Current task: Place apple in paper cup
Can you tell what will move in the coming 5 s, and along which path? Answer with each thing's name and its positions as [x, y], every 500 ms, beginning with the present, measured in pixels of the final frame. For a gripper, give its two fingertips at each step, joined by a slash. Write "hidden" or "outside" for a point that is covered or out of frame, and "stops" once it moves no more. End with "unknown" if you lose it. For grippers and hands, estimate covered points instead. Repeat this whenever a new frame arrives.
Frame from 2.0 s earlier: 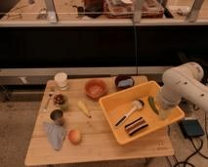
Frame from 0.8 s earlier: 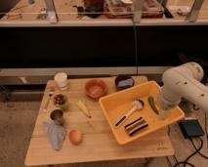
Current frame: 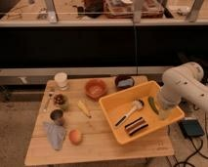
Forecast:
robot's right gripper: [160, 119]/[155, 100] [160, 119]/[155, 100] [159, 118]/[154, 99] [144, 119]/[136, 99] [135, 121]/[127, 101] [134, 121]/[125, 101] [116, 123]/[107, 102] [93, 122]/[87, 108] [87, 133]/[75, 111] [81, 142]/[69, 120] [77, 146]/[68, 124]

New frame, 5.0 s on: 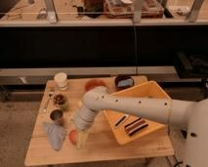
red-yellow apple: [75, 137] [75, 137] [75, 137] [76, 136] [76, 135] [76, 134] [76, 121] [73, 93] [68, 79] [62, 74] [60, 71]
robot's right gripper: [77, 146]/[68, 124] [76, 147]/[68, 125] [78, 145]/[72, 123] [79, 143]/[74, 122] [75, 142]/[71, 127] [75, 140]/[72, 127] [76, 128]/[72, 115] [73, 97]/[70, 90] [67, 81]/[65, 75] [59, 75]/[59, 69] [58, 73]/[59, 67]

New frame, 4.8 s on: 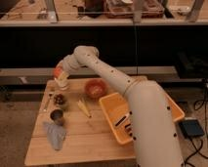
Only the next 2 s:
robot's right gripper: [57, 73]/[57, 67] [59, 71]/[59, 65] [60, 70]/[61, 64] [60, 71]/[61, 65] [58, 76]/[61, 60]

